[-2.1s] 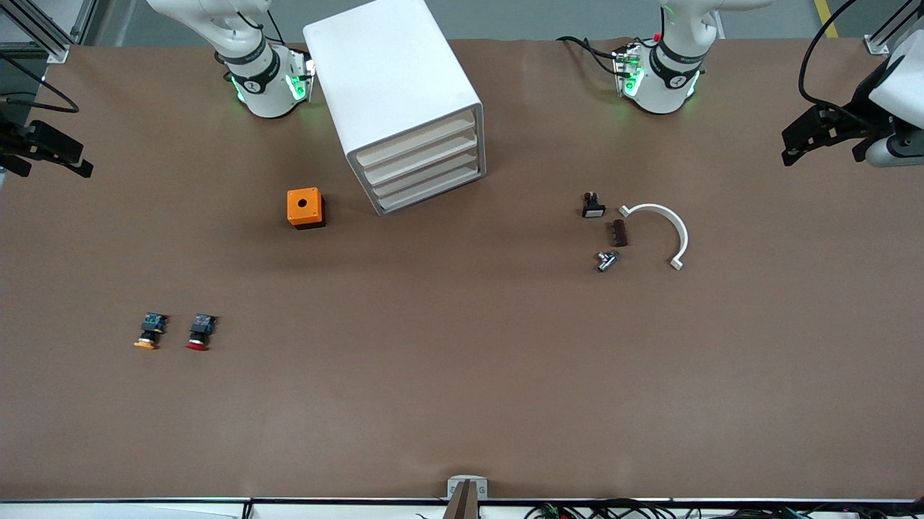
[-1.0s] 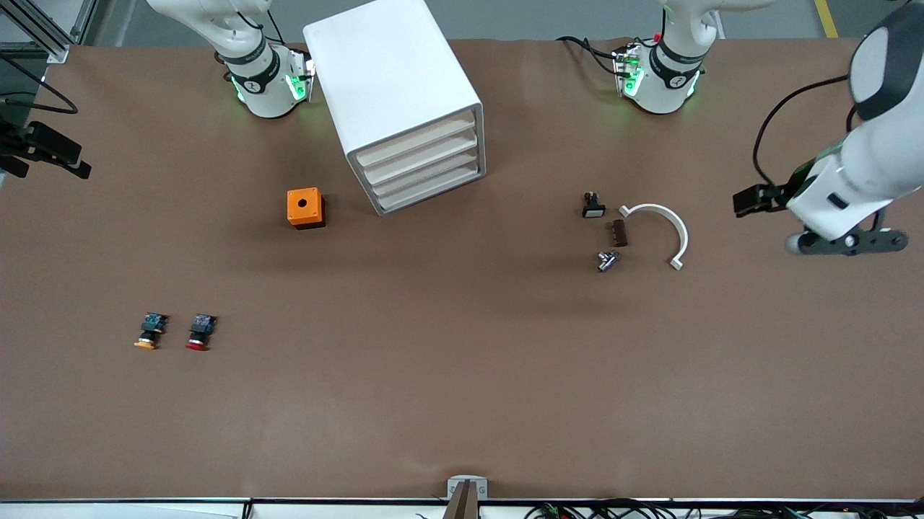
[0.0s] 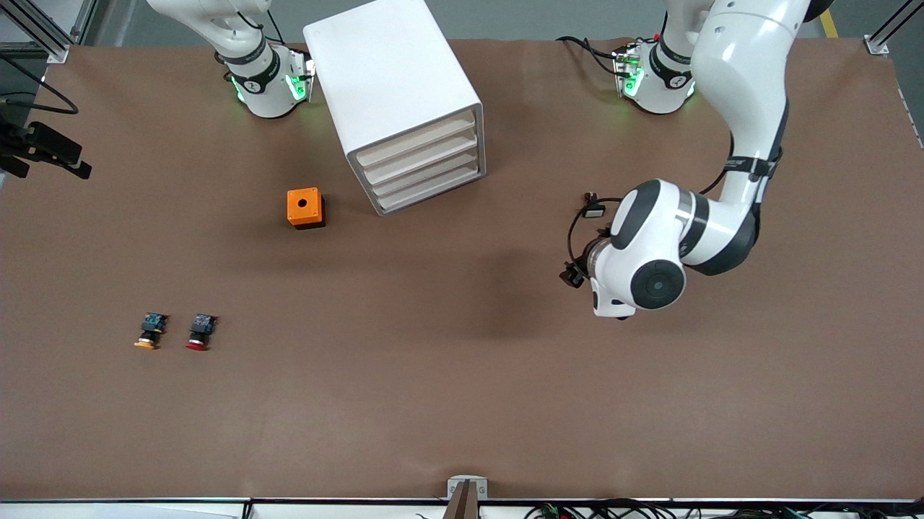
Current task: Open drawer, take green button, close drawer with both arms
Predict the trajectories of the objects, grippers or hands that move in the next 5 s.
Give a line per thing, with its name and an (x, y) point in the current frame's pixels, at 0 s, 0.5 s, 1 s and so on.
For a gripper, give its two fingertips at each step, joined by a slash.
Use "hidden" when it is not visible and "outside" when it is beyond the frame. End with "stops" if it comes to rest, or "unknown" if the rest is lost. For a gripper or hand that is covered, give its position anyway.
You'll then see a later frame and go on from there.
white drawer: (403, 134) (403, 134) (403, 134) (403, 134) (403, 134) (403, 134) (406, 139) (422, 171) (430, 188) stops
robot's left gripper: (568, 263)/(598, 233) (513, 256)/(524, 218) (479, 239)/(479, 205) (451, 210)/(444, 185) (443, 182)/(438, 162) (436, 168)/(433, 155) (437, 166)/(437, 163) (456, 203)/(455, 200) (466, 223)/(465, 218) (483, 252)/(478, 227) (519, 288)/(512, 257)
robot's right gripper: (29, 172)/(87, 173) (26, 173)/(85, 174) (20, 172)/(79, 173) (24, 176)/(83, 177) (28, 181)/(86, 182) (44, 203)/(101, 205) (49, 219)/(106, 222) (78, 228)/(131, 237) (192, 211)/(235, 235) (313, 206)/(348, 236) (393, 201)/(421, 231)

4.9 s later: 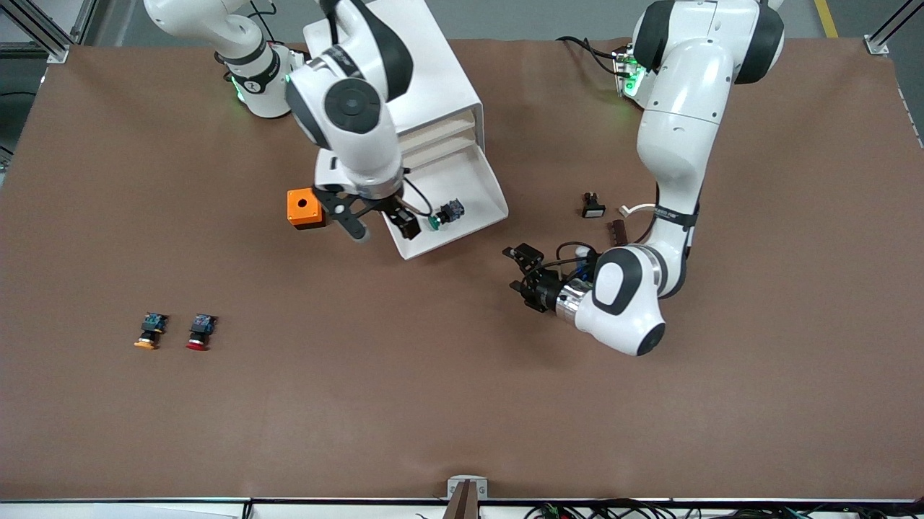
white drawer: (430, 190) (430, 190) (430, 190) (430, 190) (430, 190) (430, 190) (430, 190) (430, 190) (421, 171) (406, 141) (403, 134)
green push button: (446, 215) (446, 215) (446, 215) (446, 215) (446, 215) (443, 217) (376, 255) (308, 293) (249, 324) (235, 338) (238, 339)
robot's left gripper: (510, 281)/(504, 251) (553, 298)/(546, 264) (583, 305)/(574, 269) (604, 307)/(599, 266) (587, 302)/(592, 259) (545, 300)/(569, 266) (510, 294)/(544, 274) (463, 262)/(497, 249) (435, 232)/(469, 222) (413, 200)/(447, 191) (410, 191)/(442, 179)
robot's right gripper: (376, 202)/(406, 233) (416, 204)/(442, 233) (423, 205)/(448, 234) (432, 198)/(455, 227) (439, 202)/(458, 225) (447, 210)/(457, 222) (422, 223)/(436, 235) (318, 280)/(335, 287) (243, 315)/(260, 318) (226, 334)/(243, 335) (231, 334)/(247, 335)

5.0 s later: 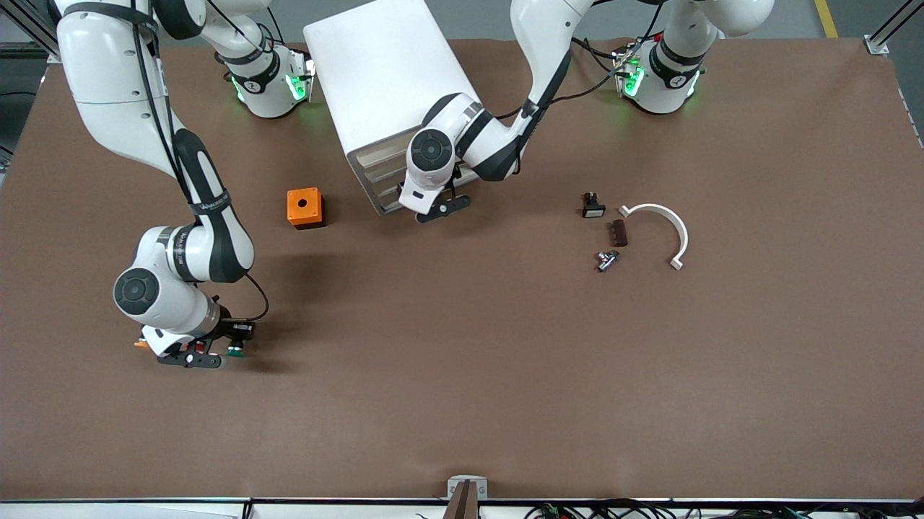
robot's left gripper: (410, 192)/(443, 180) (461, 258)/(494, 238) (581, 297)/(616, 269) (693, 273)/(732, 245) (741, 221)/(793, 203) (777, 176)/(834, 162) (780, 154)/(840, 144) (767, 147)/(828, 138) (763, 139)/(824, 130) stops
robot's right gripper: (231, 334)/(247, 335) (235, 334)/(251, 335) (230, 333)/(257, 335) (215, 334)/(254, 338) (183, 316)/(225, 318) (127, 269)/(175, 271) (76, 242)/(130, 242) (62, 239)/(118, 240) (59, 241)/(115, 241) (37, 243)/(97, 243) (15, 224)/(77, 227)

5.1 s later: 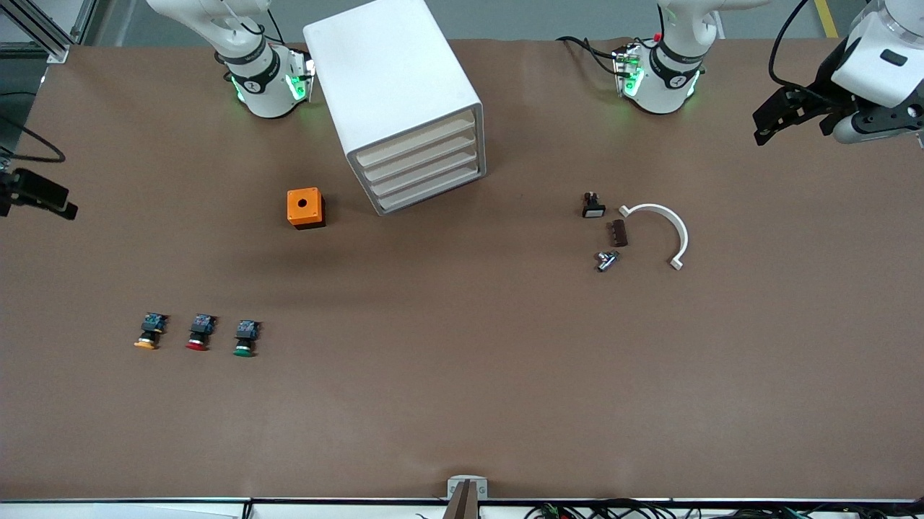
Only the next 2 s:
robot's left gripper: (759, 141)/(818, 131) (757, 140)/(815, 130) (766, 147)/(826, 139) (777, 167)/(838, 159) (775, 161)/(836, 153)
robot's right gripper: (10, 212)/(73, 215) (23, 182)/(83, 184) (37, 164)/(94, 166) (32, 161)/(90, 163) (25, 162)/(84, 164)

